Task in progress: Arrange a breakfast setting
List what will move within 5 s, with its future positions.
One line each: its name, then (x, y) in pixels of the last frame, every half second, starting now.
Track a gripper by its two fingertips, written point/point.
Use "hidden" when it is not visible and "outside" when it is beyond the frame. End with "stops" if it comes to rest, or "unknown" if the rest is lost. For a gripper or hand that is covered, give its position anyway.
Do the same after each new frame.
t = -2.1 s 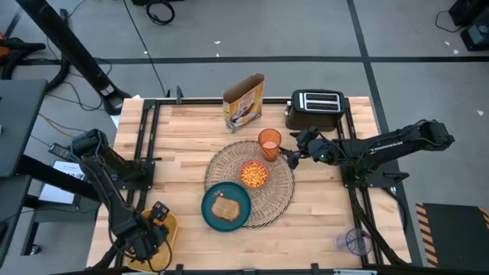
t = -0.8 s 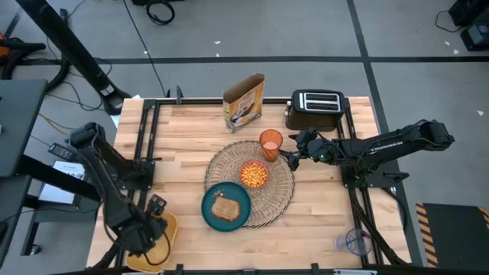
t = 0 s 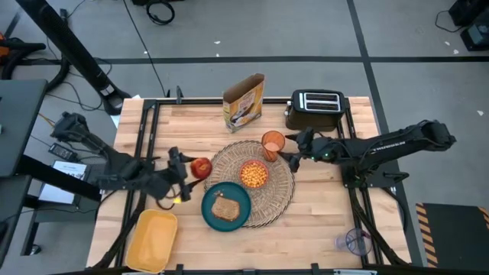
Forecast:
red apple: (201, 168) (210, 144) (222, 141) (226, 147) (231, 150) stops
robot's left gripper: (200, 160)/(205, 177) (210, 140)/(217, 153) (221, 137)/(229, 149) (225, 143)/(232, 154) (230, 147)/(237, 158) (229, 148)/(237, 160) (225, 150)/(233, 162) (224, 151)/(233, 164) (220, 150)/(228, 163) (221, 162)/(225, 179) (223, 171)/(222, 190)
robot's right gripper: (277, 152)/(285, 137) (283, 144)/(290, 127) (284, 141)/(291, 123) (284, 152)/(290, 133) (284, 152)/(290, 133) (285, 153)/(290, 134) (285, 153)/(290, 134) (285, 153)/(290, 134) (287, 157)/(292, 139) (297, 186)/(291, 169) (318, 208)/(317, 198)

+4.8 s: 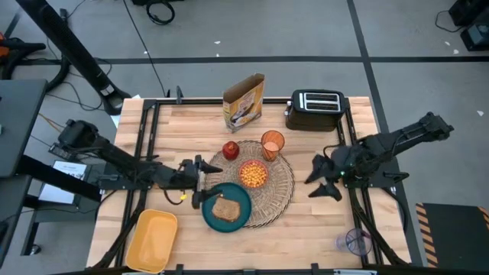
clear purple cup: (354, 242) (354, 242) (354, 242) (354, 242) (352, 243) (347, 241) (344, 231) (338, 233) stops
iridescent metal spoon: (357, 238) (357, 238) (357, 238) hidden hidden hidden hidden hidden (349, 234) (357, 228) hidden
robot's right gripper: (308, 197)/(304, 184) (338, 218)/(340, 207) (363, 234)/(371, 223) (368, 240)/(374, 231) (370, 237)/(372, 235) (371, 237)/(372, 236) (377, 220)/(377, 220) (366, 230)/(366, 229) (377, 228)/(377, 228) (386, 220)/(386, 220) (369, 210)/(369, 210)

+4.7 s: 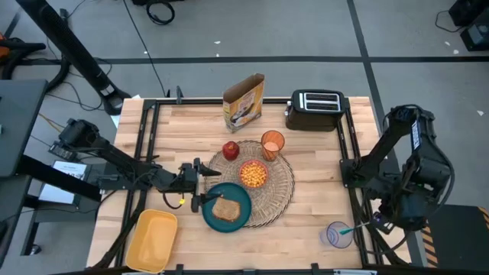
iridescent metal spoon: (360, 225) hidden hidden hidden hidden hidden (270, 182) (270, 188) (268, 189) (268, 189) (274, 190)
robot's left gripper: (222, 175)/(222, 194) (224, 179)/(222, 199) (255, 180)/(257, 199) (273, 169)/(277, 184) (280, 171)/(283, 180) (281, 173)/(281, 174) (280, 174)/(280, 175) (280, 177)/(280, 178) (277, 178)/(277, 179) (276, 177)/(276, 179) (279, 173)/(280, 189)
robot's right gripper: (391, 219)/(391, 219) (345, 200)/(345, 199) (305, 185)/(304, 185) (290, 179)/(290, 179) (285, 173)/(285, 173) (283, 175)/(283, 173) (293, 169)/(295, 161) (275, 193)/(276, 185) (264, 195)/(265, 186) (264, 190)/(264, 190) (268, 193)/(268, 193)

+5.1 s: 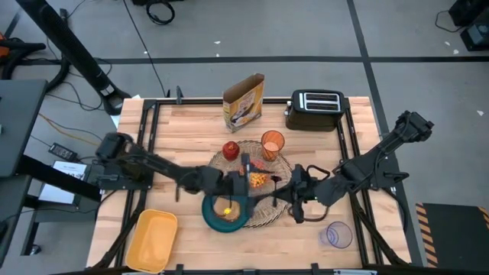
robot's left gripper: (277, 174)/(278, 192) (246, 187)/(250, 204) (244, 200)/(246, 216) (244, 200)/(246, 216) (244, 200)/(246, 216) (244, 200)/(246, 216) (245, 199)/(248, 216) (267, 193)/(268, 208) (263, 154)/(263, 155) (242, 136)/(242, 137) (207, 140)/(207, 140)
robot's right gripper: (271, 194)/(271, 194) (285, 192)/(285, 192) (282, 190)/(282, 190) (277, 191)/(277, 192) (274, 190)/(275, 190) (274, 190)/(276, 190) (277, 188)/(279, 188) (278, 175)/(278, 173) (288, 152)/(288, 149) (307, 141)/(307, 138) (321, 144)/(321, 142)

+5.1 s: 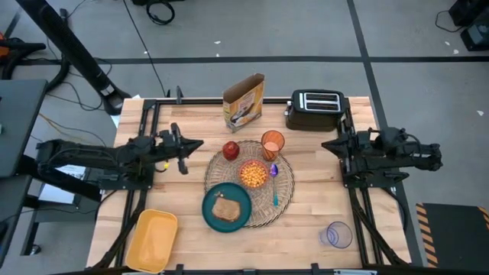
robot's left gripper: (204, 141)/(205, 141) (196, 146)/(196, 146) (191, 150)/(191, 150) stops
robot's right gripper: (321, 145)/(321, 144) (317, 153)/(316, 152) (312, 158)/(312, 158) (306, 163)/(306, 163) (303, 156)/(303, 155) stops

